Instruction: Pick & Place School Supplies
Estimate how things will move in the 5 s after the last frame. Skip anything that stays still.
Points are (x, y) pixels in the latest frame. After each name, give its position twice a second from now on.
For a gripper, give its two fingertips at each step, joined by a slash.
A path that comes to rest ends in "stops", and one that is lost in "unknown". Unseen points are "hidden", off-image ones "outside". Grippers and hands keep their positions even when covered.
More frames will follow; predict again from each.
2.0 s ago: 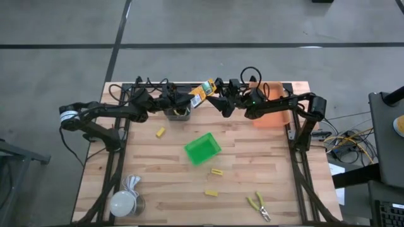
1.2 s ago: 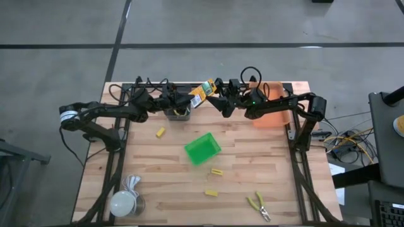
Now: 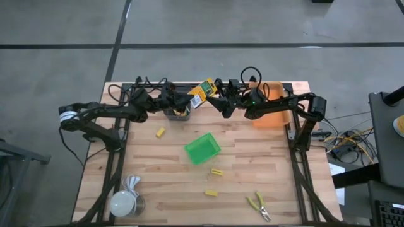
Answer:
yellow and green carded package: (202, 93) (202, 92) (202, 91) (198, 87) (192, 79) (177, 76) (171, 87) (178, 98) (181, 100) stops
robot's left gripper: (195, 96)/(194, 95) (195, 95)/(194, 95) (195, 93)/(194, 94) (192, 90)/(191, 91) (182, 80)/(182, 81) (168, 81)/(169, 81) (164, 90)/(165, 90) (171, 101)/(172, 100) (174, 102)/(176, 102) stops

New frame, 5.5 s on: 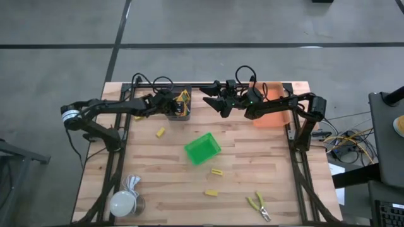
robot's left gripper: (176, 104)/(178, 105) (177, 105)/(178, 105) (177, 105)/(179, 105) (177, 106)/(179, 106) (177, 106)/(179, 106) (177, 106)/(180, 106) (176, 106)/(181, 106) (177, 105)/(182, 105) (176, 102)/(182, 103) (184, 96)/(189, 98) (190, 93)/(194, 96)

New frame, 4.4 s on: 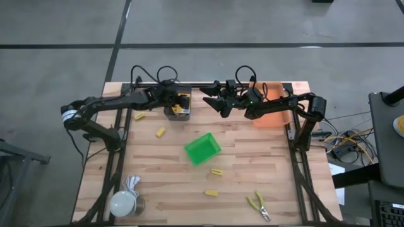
robot's left gripper: (182, 97)/(187, 99) (189, 93)/(194, 96) (188, 96)/(190, 102) (185, 97)/(186, 105) (178, 103)/(177, 112) (169, 112)/(167, 120) (164, 117)/(161, 125) (168, 114)/(168, 120) stops
robot's right gripper: (204, 97)/(200, 89) (204, 97)/(200, 89) (204, 97)/(200, 89) (204, 97)/(200, 89) (204, 97)/(200, 89) (204, 97)/(200, 89) (203, 98)/(199, 89) (201, 99)/(198, 91) (198, 102)/(196, 95) (197, 105)/(196, 98) (213, 106)/(217, 96)

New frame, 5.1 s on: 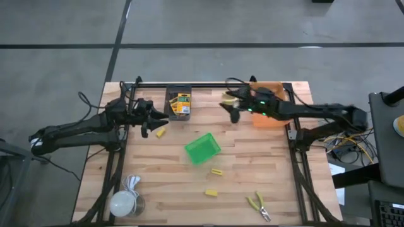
robot's left gripper: (168, 116)/(168, 121) (168, 116)/(168, 121) (168, 116)/(168, 121) (168, 118)/(169, 121) (168, 117)/(169, 119) (168, 117)/(169, 118) (161, 119)/(164, 120) (147, 114)/(153, 116) stops
robot's right gripper: (220, 104)/(225, 93) (248, 109)/(251, 97) stops

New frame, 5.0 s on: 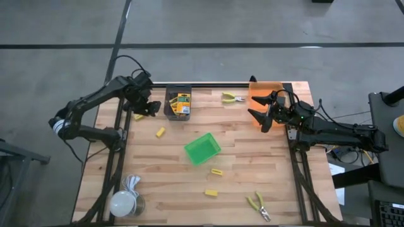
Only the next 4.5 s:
small yellow block: (140, 116) (140, 116) (140, 116) (140, 116) (140, 116) (138, 115) (138, 114) (138, 114) (138, 114) (141, 106)
robot's left gripper: (147, 116)/(153, 116) (135, 114)/(142, 116) (134, 112)/(140, 115) (136, 112)/(142, 115) (138, 115)/(143, 119) (138, 109)/(143, 113) (137, 111)/(142, 115) (139, 113)/(141, 115) (138, 113)/(139, 115) (140, 103)/(141, 104)

